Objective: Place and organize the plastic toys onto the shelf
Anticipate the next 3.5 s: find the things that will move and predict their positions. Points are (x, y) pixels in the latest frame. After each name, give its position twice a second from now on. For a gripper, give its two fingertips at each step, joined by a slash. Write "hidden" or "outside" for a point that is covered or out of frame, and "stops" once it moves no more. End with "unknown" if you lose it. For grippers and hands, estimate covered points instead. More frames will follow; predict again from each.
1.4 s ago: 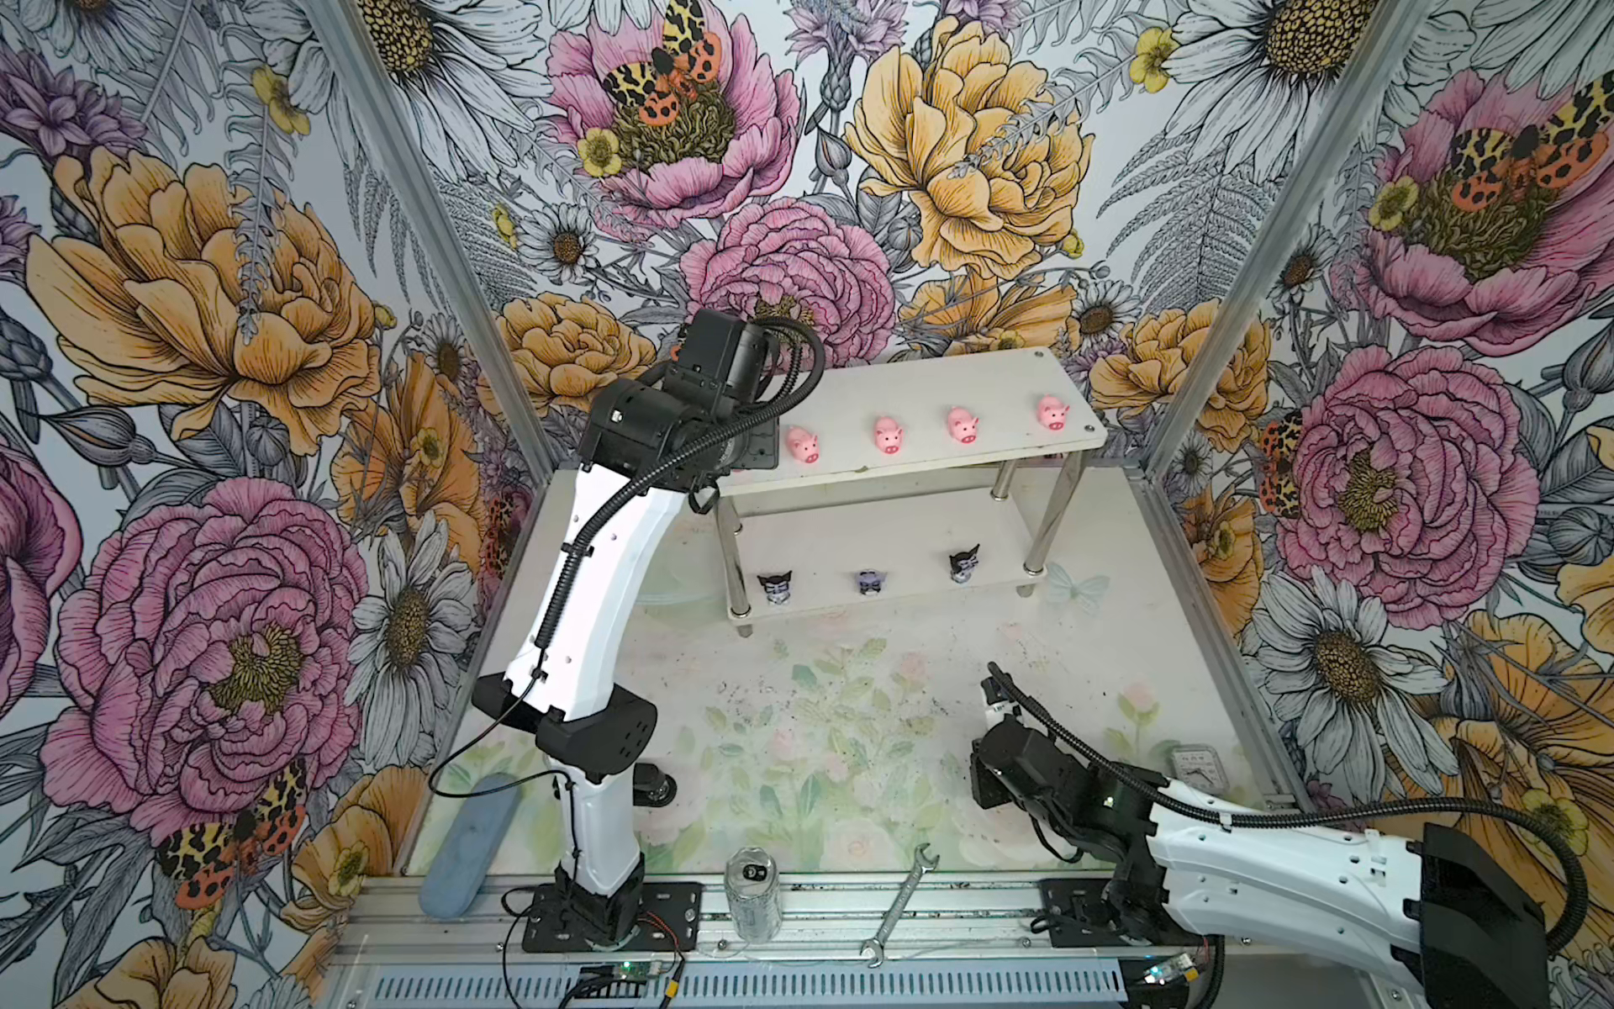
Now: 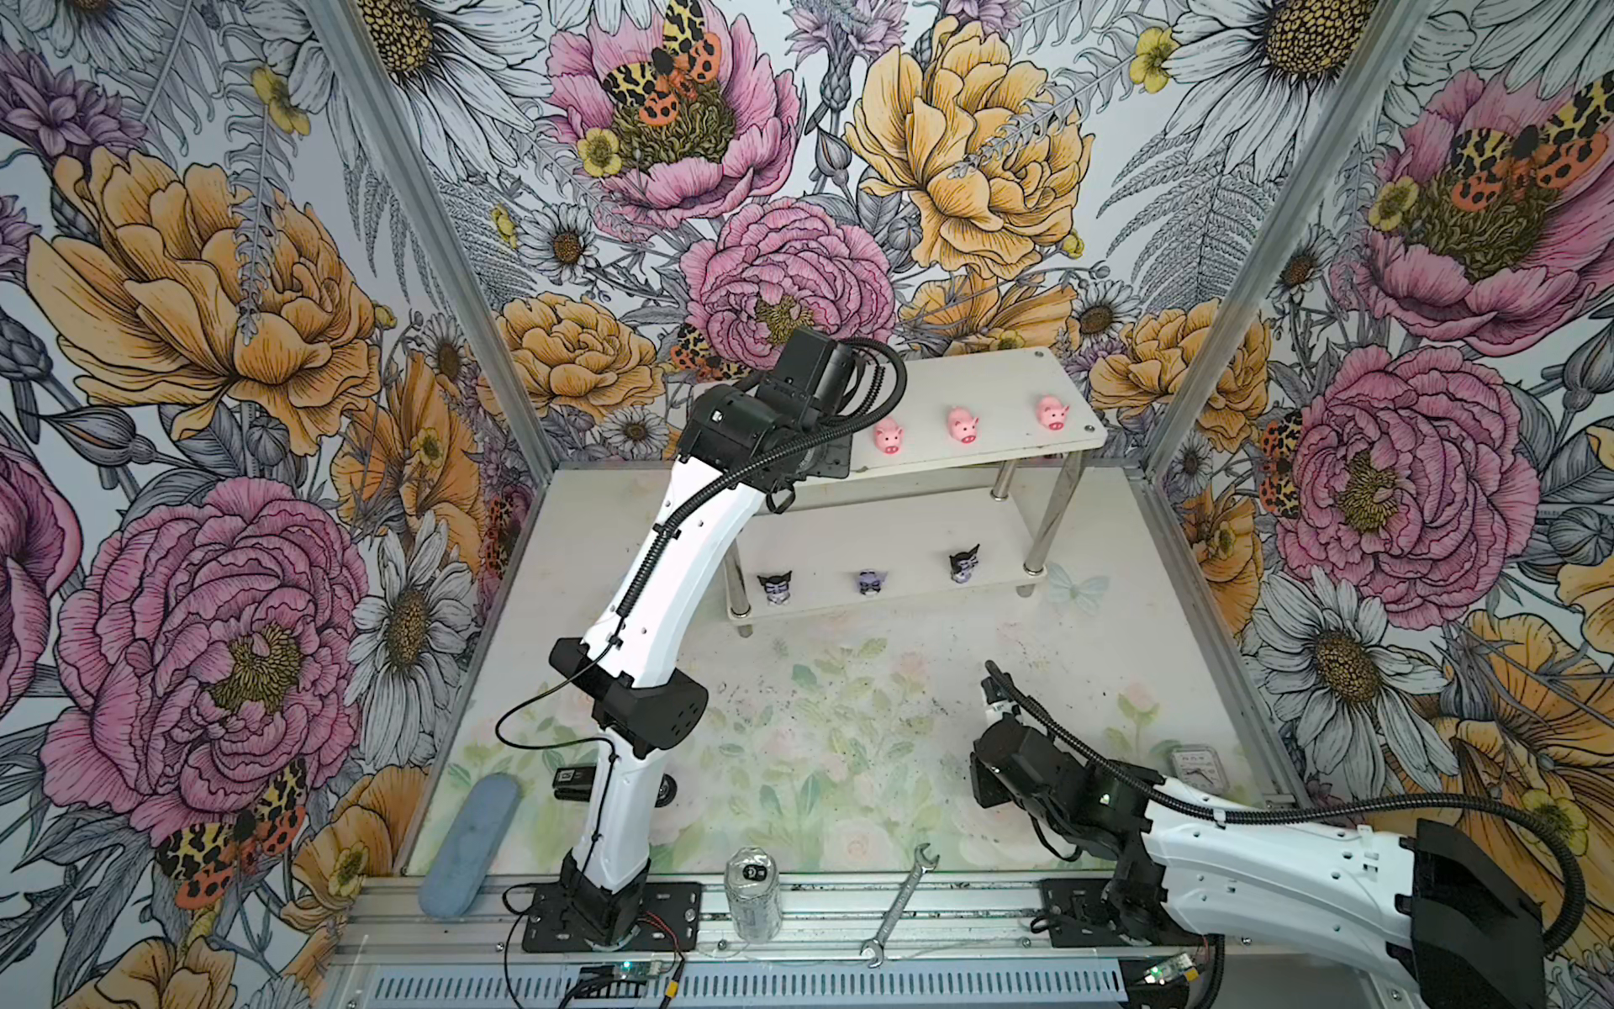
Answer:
robot's left gripper: (796, 441)/(836, 445) (792, 435)/(841, 439) (742, 424)/(834, 441) (667, 574)/(752, 583) (548, 640)/(617, 614) (590, 606)/(653, 591) stops
robot's right gripper: (975, 746)/(978, 745) (976, 746)/(979, 745) (963, 699)/(995, 692) (1035, 605)/(1115, 608) (1076, 638)/(1147, 651) (1069, 574)/(1137, 588) (1071, 589)/(1137, 603) (1067, 588)/(1133, 602)

